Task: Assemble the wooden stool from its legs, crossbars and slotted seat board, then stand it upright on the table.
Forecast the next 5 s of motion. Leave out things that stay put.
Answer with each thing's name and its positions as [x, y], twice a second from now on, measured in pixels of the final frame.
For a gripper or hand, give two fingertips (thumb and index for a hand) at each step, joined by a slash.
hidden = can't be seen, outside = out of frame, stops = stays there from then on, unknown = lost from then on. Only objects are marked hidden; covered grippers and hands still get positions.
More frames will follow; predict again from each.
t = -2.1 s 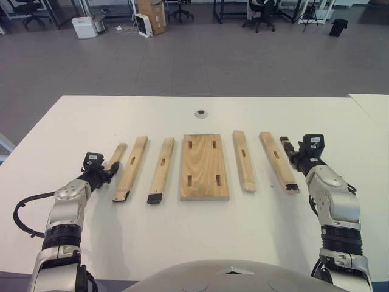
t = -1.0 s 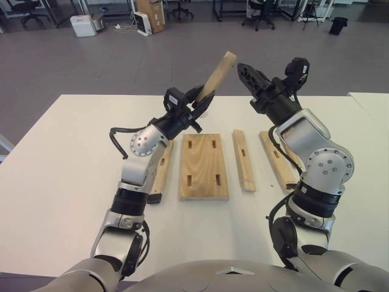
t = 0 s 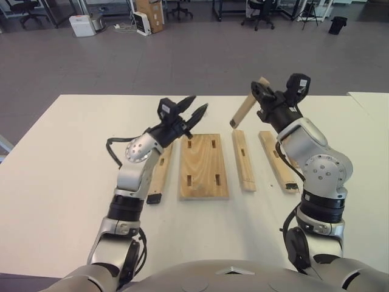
short wooden crossbar: [250, 103] [252, 128] [253, 137] [252, 144] [253, 149] [252, 148] [253, 148] [255, 147] [259, 144] stops
plain wooden leg: [244, 161] [245, 160] [246, 160] [248, 165] [249, 169] [249, 169] [249, 169] [251, 167] stops
left gripper: [196, 96]/[208, 103] [160, 117]/[172, 121] [153, 119]/[165, 122] [153, 130]/[164, 133] [146, 133]/[159, 136] [148, 134]/[160, 137] [151, 133]/[162, 137] [141, 132]/[153, 134] [134, 133]/[146, 133] [134, 131]/[146, 131] [135, 128]/[148, 129]
right gripper: [253, 82]/[263, 83] [251, 110]/[260, 110] [253, 121]/[263, 121] [251, 129]/[261, 131] [251, 136]/[261, 137] [250, 134]/[260, 136] [252, 134]/[262, 136] [253, 132]/[263, 135] [258, 130]/[267, 132] [261, 130]/[271, 133] [258, 132]/[268, 134]

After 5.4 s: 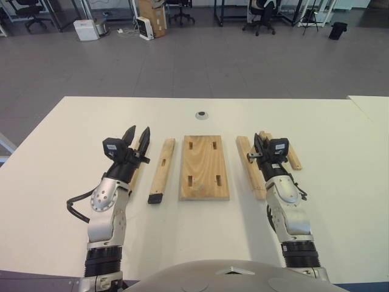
short wooden crossbar: [257, 148] [259, 151] [260, 154] [261, 158] [257, 157] [268, 139] [265, 114] [254, 84] [242, 63] [229, 54] [208, 78]
plain wooden leg: [252, 167] [253, 171] [255, 175] [257, 178] [256, 178] [265, 161] [252, 138] [222, 113] [202, 92] [194, 79] [174, 89]
left gripper: [136, 125]/[149, 127] [141, 135]/[154, 137] [146, 146]/[159, 147] [151, 156]/[163, 157] [150, 154]/[162, 155] [146, 136]/[158, 138] [161, 111]/[168, 112] [186, 81]/[187, 79] [197, 59]/[195, 55] [187, 47]/[187, 44] [173, 61]/[176, 64]
right gripper: [256, 133]/[266, 136] [256, 147]/[268, 147] [256, 160]/[270, 158] [256, 174]/[273, 169] [255, 193]/[270, 189] [266, 177]/[281, 172] [257, 160]/[272, 155] [236, 144]/[249, 136] [228, 125]/[240, 119] [240, 103]/[251, 103] [261, 99]/[271, 102]

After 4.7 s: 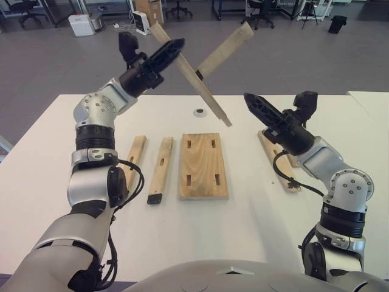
short wooden crossbar: [224, 51] [197, 96] [200, 127] [202, 147] [200, 146] [199, 145] [201, 144] [202, 147] [197, 147] [202, 150] [208, 153]
plain wooden leg: [190, 74] [163, 99] [167, 130] [167, 150] [165, 152] [165, 150] [164, 147] [167, 150] [162, 151] [167, 152] [173, 152]
left gripper: [182, 43]/[184, 39] [167, 74]/[170, 81] [171, 107]/[174, 118] [172, 128]/[174, 142] [170, 131]/[171, 145] [170, 130]/[170, 144] [170, 126]/[170, 140] [172, 130]/[172, 145] [168, 132]/[167, 146] [173, 133]/[172, 148] [181, 136]/[181, 150]
right gripper: [244, 94]/[255, 97] [272, 103]/[282, 106] [262, 108]/[271, 111] [254, 112]/[264, 115] [251, 114]/[261, 117] [249, 117]/[258, 119] [246, 118]/[255, 120] [246, 118]/[255, 120] [245, 118]/[254, 121] [242, 129]/[252, 131] [236, 168]/[253, 168]

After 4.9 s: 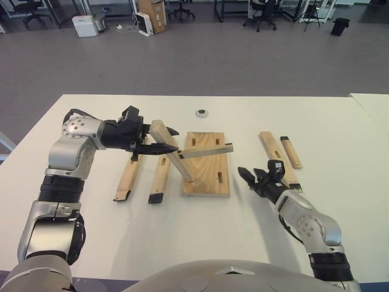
short wooden crossbar: [206, 151] [213, 159] [207, 151] stops
plain wooden leg: [171, 151] [179, 156] [174, 147] stops
wooden leg with black taped end: [162, 170] [162, 170] [162, 170] [162, 170] [163, 168] [167, 157] [168, 129] [185, 78] [224, 35] [225, 49] [229, 61]
left gripper: [179, 134]/[179, 148] [189, 143]/[189, 158] [175, 142]/[181, 164] [153, 169]/[163, 187] [154, 169]/[169, 182] [154, 162]/[167, 173] [155, 142]/[165, 146] [167, 104]/[177, 109] [199, 83]/[207, 91] [192, 109]/[203, 117] [187, 129]/[199, 137]
right gripper: [238, 167]/[254, 169] [230, 169]/[247, 167] [230, 167]/[247, 164] [229, 169]/[246, 166] [226, 172]/[243, 170] [226, 171]/[243, 170] [234, 166]/[251, 166] [263, 114]/[291, 115] [304, 0]/[359, 0] [289, 2]/[343, 0] [281, 13]/[318, 3]

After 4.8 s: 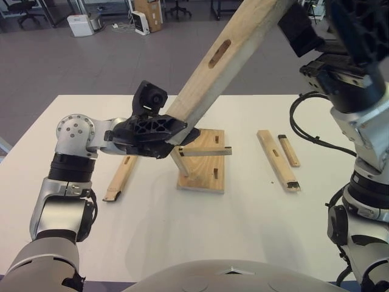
wooden leg with black taped end: [226, 58] [234, 66] [242, 68] [249, 74] [255, 102] [260, 130] [257, 141] [252, 147] [246, 146] [242, 147] [240, 147]
left gripper: [187, 124]/[200, 132] [186, 137]/[198, 145] [189, 130]/[202, 139] [190, 121]/[201, 130] [171, 120]/[181, 124] [153, 118]/[160, 119] [160, 122]/[167, 123] [173, 127]/[179, 128] [181, 130]/[187, 131] [180, 134]/[186, 135] [182, 138]/[188, 138]
right gripper: [281, 3]/[333, 0] [282, 28]/[296, 8] [279, 32]/[284, 9] [275, 38]/[279, 17] [266, 76]/[273, 60] [257, 114]/[266, 104] [254, 127]/[261, 119] [252, 133]/[255, 125] [241, 136]/[246, 124] [235, 139]/[239, 127] [232, 139]/[236, 126]
passerby's hand: outside outside outside outside outside outside outside [55, 28]/[53, 34] [132, 55]/[129, 60] [286, 54]/[282, 59] [388, 60]/[384, 64]

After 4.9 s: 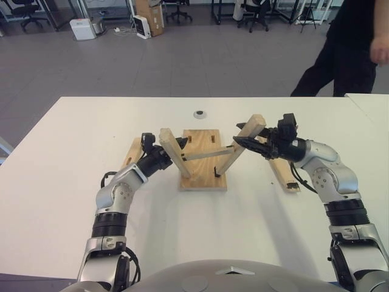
short wooden crossbar: [208, 153] [209, 153] [214, 154] [219, 154] [232, 148] [238, 144] [235, 144] [234, 144] [235, 144] [235, 145] [239, 148]
plain wooden leg: [174, 153] [175, 153] [180, 154] [186, 156] [201, 153] [209, 153] [208, 150] [207, 149] [208, 149] [211, 150] [219, 158]
wooden leg with black taped end: [240, 146] [240, 150] [245, 151] [250, 151] [258, 141] [262, 136] stops
wooden leg with black edged tip: [128, 167] [129, 167] [130, 167] [131, 167] [132, 166] [132, 165] [132, 165] hidden hidden [140, 162] [141, 162]
slotted wooden seat board: [202, 159] [203, 159] [206, 160] [209, 160] [214, 157] [216, 156] [215, 154] [215, 154] [215, 153] [215, 154] [212, 158]
left gripper: [182, 137]/[188, 138] [183, 138]/[189, 139] [187, 142]/[193, 142] [191, 145]/[197, 146] [197, 147]/[203, 149] [195, 148]/[201, 148] [194, 147]/[200, 147] [190, 124]/[198, 127] [191, 101]/[201, 107] [208, 100]/[218, 106] [226, 106]/[236, 114]
right gripper: [233, 137]/[236, 125] [230, 145]/[236, 131] [231, 151]/[239, 134] [233, 156]/[241, 136] [240, 155]/[253, 134] [273, 92]/[303, 65] [239, 121]/[259, 99] [248, 112]/[264, 102] [270, 87]/[286, 89] [258, 97]/[276, 96] [254, 101]/[273, 97]

